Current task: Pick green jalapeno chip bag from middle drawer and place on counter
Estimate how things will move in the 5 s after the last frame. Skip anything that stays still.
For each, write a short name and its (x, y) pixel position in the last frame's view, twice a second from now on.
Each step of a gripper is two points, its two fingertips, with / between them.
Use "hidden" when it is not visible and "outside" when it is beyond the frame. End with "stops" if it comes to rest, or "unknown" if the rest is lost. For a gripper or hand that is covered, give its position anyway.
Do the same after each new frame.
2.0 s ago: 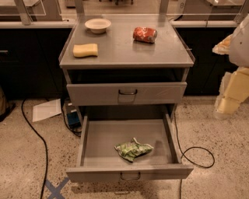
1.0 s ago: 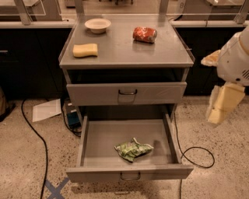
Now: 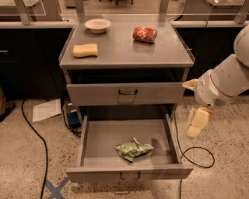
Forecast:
robot gripper with yellow fingers: (190, 136)/(183, 85) (180, 140)/(175, 88) (163, 143)/(161, 94) (151, 151)/(152, 105) (146, 158)/(149, 115) (143, 158)/(146, 115) (138, 155)/(140, 115) (137, 154)/(137, 117) (138, 154)/(137, 119) (135, 159)/(135, 123) (130, 169)/(131, 134)

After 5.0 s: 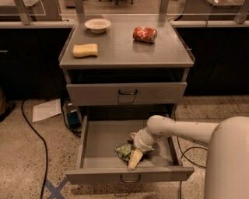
robot gripper with yellow fingers: (130, 169)/(131, 134) (130, 167)/(131, 132) (130, 162)/(131, 128) (129, 164)/(131, 131) (129, 166)/(131, 134) (129, 169)/(131, 136) (130, 170)/(131, 136) (130, 166)/(132, 133) (129, 165)/(130, 133) (129, 167)/(130, 137) (128, 167)/(130, 140)

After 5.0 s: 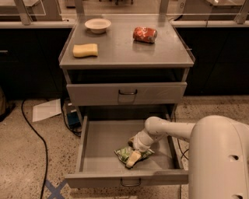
green jalapeno chip bag: (133, 154) (133, 155) (133, 152) (134, 139) (133, 130) (133, 123) (132, 117) (133, 97) (133, 89) (132, 85) (130, 82)
robot gripper with yellow fingers: (128, 167)/(130, 140) (127, 160)/(128, 147) (128, 153)/(128, 146) (128, 139)/(128, 133) (127, 130)/(127, 124) (127, 123)/(126, 117) (127, 116)/(126, 110) (127, 96)/(127, 90) (127, 87)/(127, 81) (127, 84)/(126, 78) (126, 81)/(126, 75)

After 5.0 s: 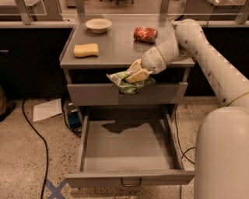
green jalapeno chip bag: (130, 82) (131, 69) (130, 55) (128, 43) (123, 47) (120, 53) (121, 54) (122, 55) (123, 50) (125, 40) (125, 42)
robot gripper with yellow fingers: (126, 81)/(126, 75) (127, 68)/(127, 61) (125, 53)/(125, 46) (122, 41)/(122, 34) (118, 46)/(117, 39) (114, 52)/(114, 45) (114, 53)/(114, 46) (115, 54)/(115, 47) (116, 49)/(116, 42) (118, 40)/(118, 33) (118, 40)/(119, 34)

